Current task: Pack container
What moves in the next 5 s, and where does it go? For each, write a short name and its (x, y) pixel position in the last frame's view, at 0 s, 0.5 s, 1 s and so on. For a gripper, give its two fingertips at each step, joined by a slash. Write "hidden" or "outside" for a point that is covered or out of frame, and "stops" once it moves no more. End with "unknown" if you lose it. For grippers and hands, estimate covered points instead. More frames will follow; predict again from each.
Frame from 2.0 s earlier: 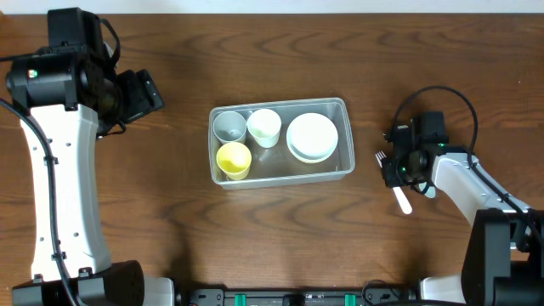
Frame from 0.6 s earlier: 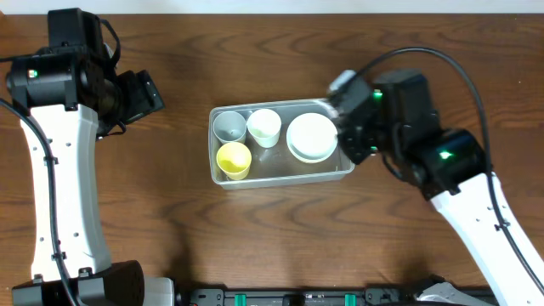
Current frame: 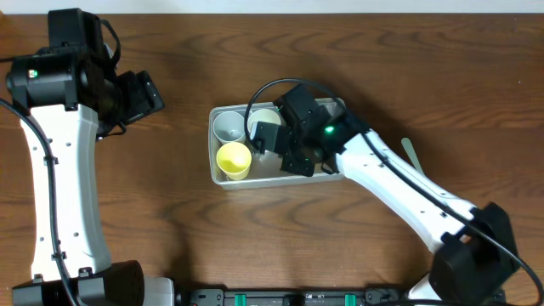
mint green plastic spoon: (419, 169) (419, 169) (419, 169) (419, 169) (419, 169) (419, 169) (418, 168) (408, 159) (361, 161) (315, 163) (286, 167)
robot's right gripper: (284, 157)/(284, 157) (284, 171)/(289, 149) (376, 85)/(424, 64) (415, 156)/(457, 155) (401, 174)/(436, 172) (411, 175)/(428, 174) (417, 174)/(418, 174) (411, 141)/(413, 141) (311, 110)/(311, 109) (288, 152)/(289, 151) (293, 151)/(294, 146)

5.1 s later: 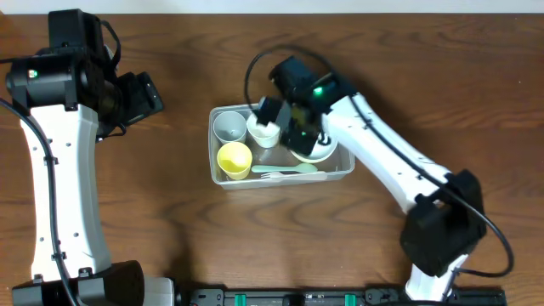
robot's left gripper: (113, 125)/(155, 104) (156, 97)/(205, 95) (167, 94)/(215, 97) (159, 111)/(209, 114) (140, 186)/(192, 187) (133, 203)/(185, 203) stops
robot's right gripper: (294, 139)/(297, 133) (364, 71)/(409, 67) (391, 67)/(438, 69) (416, 81)/(469, 92) (417, 177)/(464, 193) (417, 181)/(462, 197) (415, 187)/(461, 203) (401, 191)/(446, 198) (396, 165)/(444, 163) (391, 171)/(438, 167) (391, 171)/(438, 167)

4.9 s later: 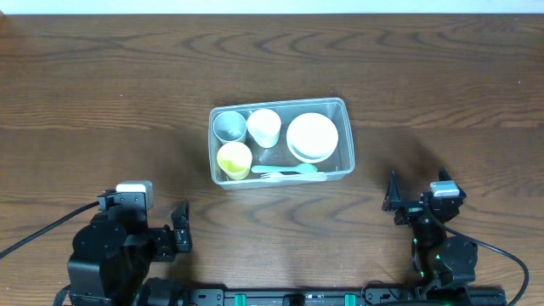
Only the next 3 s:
robot's left gripper: (133, 203)/(185, 203) (129, 221)/(180, 217) (138, 191)/(184, 187) (140, 172)/(187, 172) stops

